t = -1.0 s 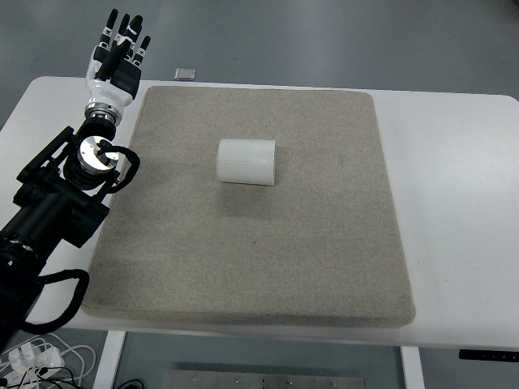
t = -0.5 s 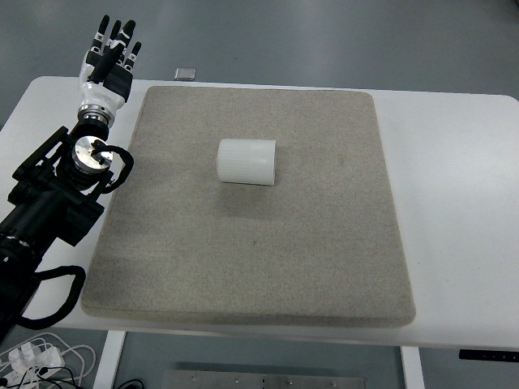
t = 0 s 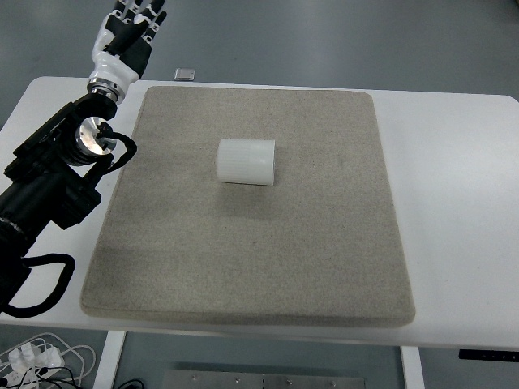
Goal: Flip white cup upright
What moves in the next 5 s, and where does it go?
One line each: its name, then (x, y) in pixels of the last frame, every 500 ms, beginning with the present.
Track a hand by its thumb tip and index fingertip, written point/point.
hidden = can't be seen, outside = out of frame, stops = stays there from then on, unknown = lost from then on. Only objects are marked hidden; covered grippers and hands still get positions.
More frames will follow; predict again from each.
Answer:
white cup: (247, 161) (247, 161) (247, 161) (247, 161) (247, 161) (247, 161) (247, 161) (245, 163) (242, 164) (252, 141) (255, 120)
black and white robot hand: (161, 0)/(128, 0) (202, 48)/(190, 16) (243, 95)/(252, 32) (233, 119)/(251, 60) (222, 143)/(251, 89) (238, 162)/(268, 112) (248, 172)/(278, 125) (252, 182)/(281, 141) (251, 185)/(279, 150) (264, 157)/(286, 119) (264, 131)/(277, 87)

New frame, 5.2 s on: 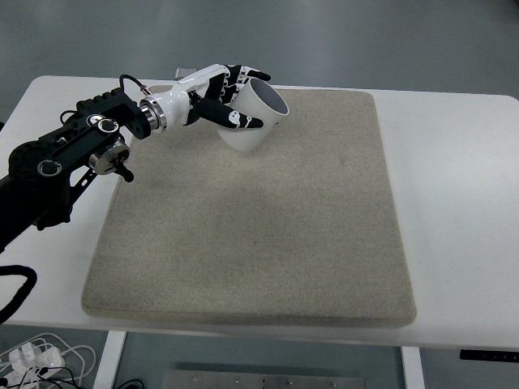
white cup: (253, 114) (227, 96) (228, 110) (228, 124) (230, 137) (228, 145) (223, 147) stops
black and white robot hand: (261, 124)/(269, 78) (234, 105)/(230, 53) (234, 119)/(228, 68) (234, 133)/(225, 83) (236, 146)/(225, 96) (240, 147)/(224, 89) (236, 114)/(217, 49) (208, 52)/(176, 7) (160, 27)/(129, 1) (113, 15)/(88, 4) (93, 20)/(78, 14)

